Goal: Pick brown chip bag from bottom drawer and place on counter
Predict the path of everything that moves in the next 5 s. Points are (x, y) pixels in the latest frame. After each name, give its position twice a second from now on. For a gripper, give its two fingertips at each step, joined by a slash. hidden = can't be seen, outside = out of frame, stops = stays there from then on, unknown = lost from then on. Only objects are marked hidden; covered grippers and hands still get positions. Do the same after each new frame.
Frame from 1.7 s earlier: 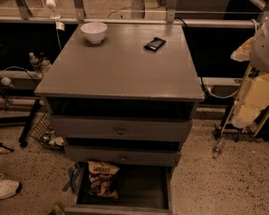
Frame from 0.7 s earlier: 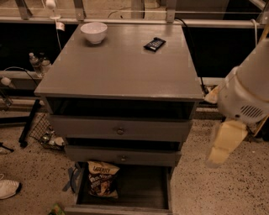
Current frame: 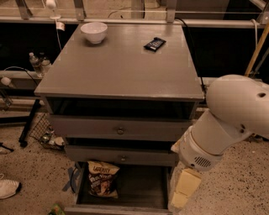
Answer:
robot gripper: (174, 210)/(171, 149) (174, 211)/(173, 152) (168, 212)/(171, 160) (159, 212)/(167, 169) (150, 212)/(163, 179) (148, 213)/(162, 181) (142, 213)/(156, 185) (133, 213)/(147, 189) (124, 212)/(138, 186) (118, 209)/(132, 183) (116, 208)/(129, 181)

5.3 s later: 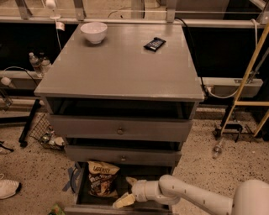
brown chip bag: (103, 179) (103, 179) (102, 180) (100, 181) (97, 184) (95, 184) (95, 185) (102, 184) (109, 182) (107, 182) (101, 181)
robot gripper: (114, 206)/(127, 178) (111, 203)/(123, 174) (106, 199)/(119, 170) (101, 194)/(113, 169) (97, 187)/(106, 169) (94, 183)/(98, 176) (96, 182)/(97, 179) (104, 182)/(106, 179) (113, 181)/(114, 178) (111, 181)/(112, 178) (105, 180)/(106, 177)

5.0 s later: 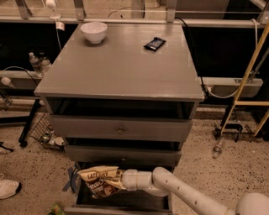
brown chip bag: (101, 181) (94, 177) (91, 174) (90, 170) (87, 162) (84, 152) (83, 144) (82, 125) (81, 101) (80, 92) (78, 66)
robot gripper: (105, 180)/(106, 177) (99, 177)/(100, 174) (96, 174)/(97, 170) (96, 170)/(96, 167) (94, 162)/(95, 159) (92, 153)/(93, 149) (91, 145)/(91, 141) (88, 124)/(88, 120) (85, 97)/(85, 94) (85, 88)/(86, 84) (84, 63)/(85, 58)

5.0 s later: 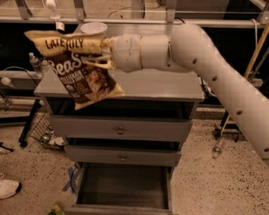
brown chip bag: (78, 66) (83, 47) (92, 41) (103, 43) (109, 45) (113, 47) (116, 49) (116, 50) (114, 51) (110, 55) (108, 58)
robot gripper: (84, 63)/(85, 58) (89, 42)/(90, 38) (96, 35)/(97, 31) (105, 35)/(106, 31) (110, 37)/(112, 33) (114, 40)/(115, 36) (117, 43)/(119, 39) (117, 43)/(118, 40) (115, 46)/(119, 35) (113, 55)/(124, 27) (113, 59)/(129, 21)

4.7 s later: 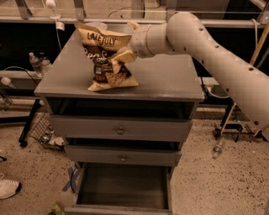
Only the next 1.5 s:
robot gripper: (112, 60)/(128, 23) (113, 59)/(129, 20) (117, 52)/(135, 12) (121, 46)/(140, 5)

